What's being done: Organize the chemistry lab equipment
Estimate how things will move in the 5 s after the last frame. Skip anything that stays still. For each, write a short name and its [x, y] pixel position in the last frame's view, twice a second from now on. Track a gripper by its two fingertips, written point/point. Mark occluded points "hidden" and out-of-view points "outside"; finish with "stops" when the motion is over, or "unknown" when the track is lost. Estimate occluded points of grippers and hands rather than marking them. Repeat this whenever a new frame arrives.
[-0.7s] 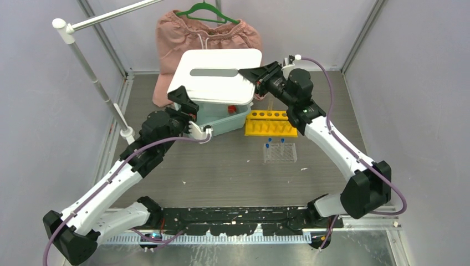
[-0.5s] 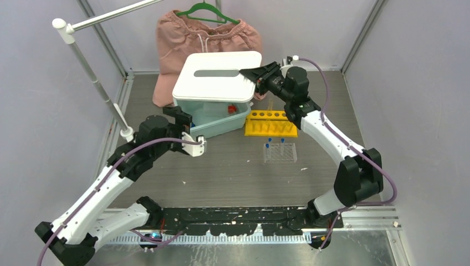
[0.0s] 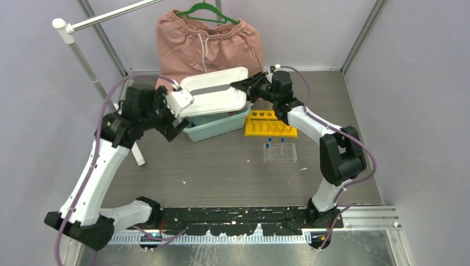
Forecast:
white bin lid: [211, 92] [208, 98] [207, 103] [209, 105] [209, 107] [210, 106] [212, 105] stops
robot's left gripper: [167, 108]/[182, 128] [157, 106]/[174, 115] [161, 105]/[176, 113] [162, 106]/[177, 113] [157, 99]/[174, 106] [148, 115]/[163, 120] [153, 131]/[166, 136] [167, 125]/[180, 131] [167, 115]/[180, 121] [169, 103]/[181, 107] [168, 100]/[180, 104]
robot's right gripper: [231, 85]/[231, 88] [224, 90]/[225, 92] [227, 92]/[228, 96] [231, 93]/[239, 103] [237, 93]/[249, 98] [238, 103]/[250, 104] [239, 98]/[250, 98] [239, 94]/[248, 94] stops

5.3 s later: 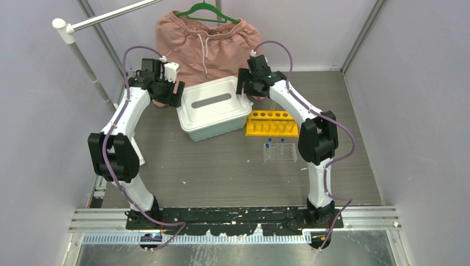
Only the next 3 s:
robot's left gripper: [164, 98]/[181, 104] [150, 87]/[173, 95] [154, 139]/[174, 146] [160, 140]/[180, 144] [165, 133]/[184, 137] [160, 130]/[180, 132] [157, 129]/[177, 129]
robot's right gripper: [237, 93]/[253, 94] [250, 81]/[272, 84] [309, 114]/[330, 126] [321, 127]/[339, 140] [319, 128]/[337, 140] [311, 130]/[329, 140] [309, 122]/[327, 130]

